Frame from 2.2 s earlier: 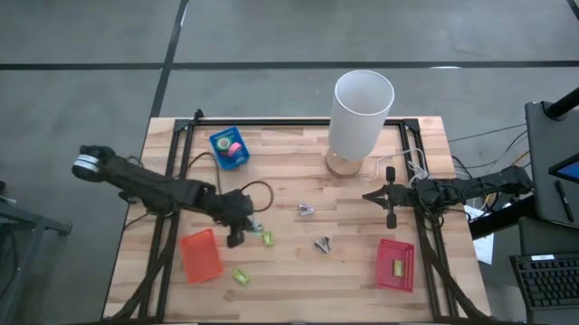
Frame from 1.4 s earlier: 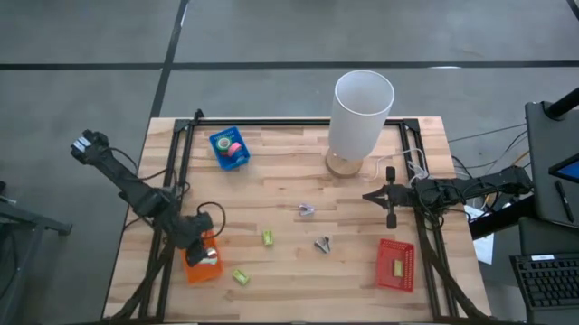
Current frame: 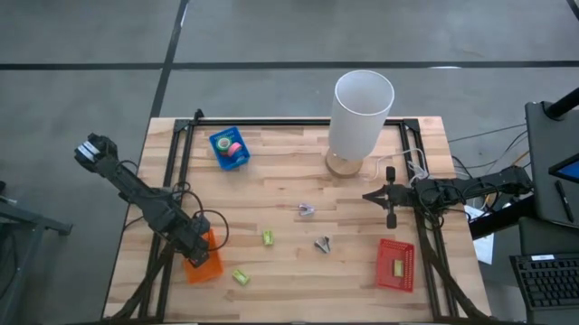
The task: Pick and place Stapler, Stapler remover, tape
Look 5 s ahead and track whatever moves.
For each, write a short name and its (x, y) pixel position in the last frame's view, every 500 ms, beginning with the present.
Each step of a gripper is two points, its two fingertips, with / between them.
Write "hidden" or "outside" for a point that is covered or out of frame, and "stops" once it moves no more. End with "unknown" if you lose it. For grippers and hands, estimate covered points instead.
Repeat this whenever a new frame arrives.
robot's left gripper: (191, 251)/(194, 255) (192, 253)/(196, 258) (211, 243)/(214, 249) (230, 220)/(233, 227) (256, 221)/(260, 229) (268, 212)/(273, 219) (279, 210)/(283, 217) (287, 210)/(291, 217) (293, 211)/(297, 217) (300, 211)/(302, 219) (305, 205)/(307, 217)

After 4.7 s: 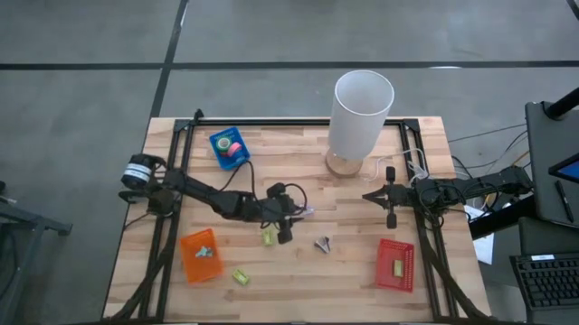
lavender staple remover: (306, 209) (306, 209) (306, 209) (306, 210) (305, 212) (291, 223) (262, 239) (224, 247) (214, 247) (204, 248) (203, 248)
robot's left gripper: (302, 208)/(303, 217) (306, 206)/(308, 218) (305, 205)/(307, 216) (305, 211)/(306, 214) (304, 214)/(304, 215) (292, 224)/(292, 224) (260, 240)/(260, 240) (219, 252)/(219, 252) (201, 255)/(201, 255) (199, 256)/(200, 257) (197, 249)/(201, 255)

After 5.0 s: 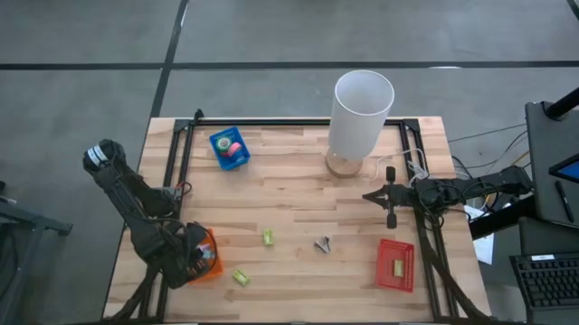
black staple remover: (323, 244) (323, 244) (323, 244) (323, 244) (323, 244) (323, 244) (323, 244) (322, 243) (320, 243) (312, 246) (295, 250)
robot's left gripper: (197, 249)/(201, 255) (217, 236)/(220, 244) (240, 222)/(244, 231) (266, 223)/(270, 231) (299, 232)/(299, 241) (320, 238)/(318, 247) (321, 242)/(319, 250) (321, 245)/(320, 249) (319, 246)/(319, 246) (314, 251)/(314, 252) (296, 253)/(296, 253)

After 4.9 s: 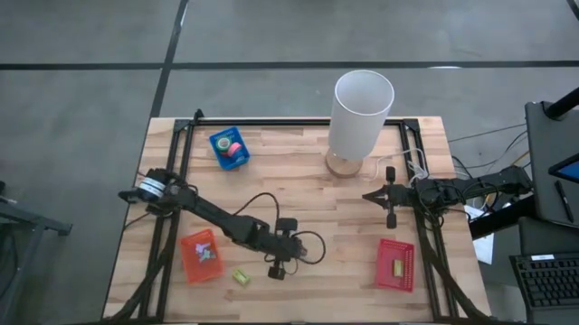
black staple remover: (300, 250) (274, 247) (237, 243) (211, 238) (203, 236) (202, 235) hidden hidden hidden hidden (202, 243)
robot's left gripper: (300, 254)/(299, 254) (275, 250)/(275, 251) (239, 257)/(239, 257) (206, 250)/(207, 250) (196, 244)/(197, 245) (197, 243)/(199, 247) (195, 238)/(198, 244) (207, 234)/(210, 240) (224, 234)/(227, 240) (238, 246)/(240, 252) (249, 239)/(252, 247)

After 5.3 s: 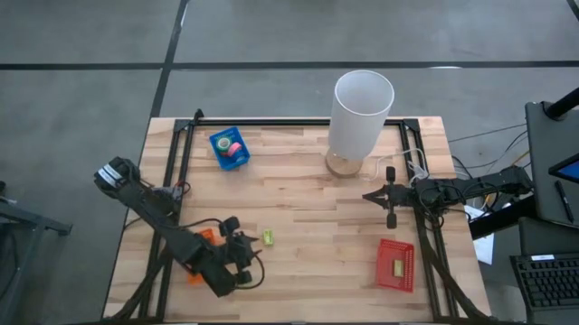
robot's left gripper: (258, 239)/(261, 249) (270, 238)/(272, 248) (274, 234)/(275, 244) (276, 231)/(277, 241) (276, 232)/(277, 242) (268, 254)/(268, 264) (245, 270)/(244, 280) (242, 274)/(241, 284) (248, 264)/(246, 280) (249, 264)/(249, 274) (262, 253)/(262, 261)

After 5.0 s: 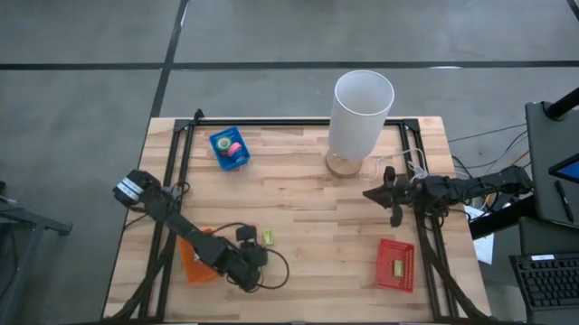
small green stapler: hidden (293, 226) (309, 212) (309, 209) (309, 208) (318, 214) (339, 230) (383, 254) (390, 265) (387, 261) (386, 260)
robot's left gripper: (262, 253)/(262, 261) (290, 219)/(291, 226) (308, 203)/(309, 211) (308, 201)/(309, 209) (307, 201)/(309, 209) (308, 202)/(309, 211) (296, 219)/(297, 231) (268, 226)/(268, 238) (264, 230)/(265, 241) (267, 226)/(268, 245) (267, 225)/(268, 245)
robot's right gripper: (363, 195)/(363, 195) (359, 201)/(358, 200) (345, 204)/(343, 195) (321, 210)/(322, 199) (310, 210)/(311, 202) (312, 210)/(312, 209) (336, 227)/(336, 226) (382, 251)/(383, 250) (393, 263)/(395, 260) (393, 267)/(399, 260) (393, 271)/(398, 262)

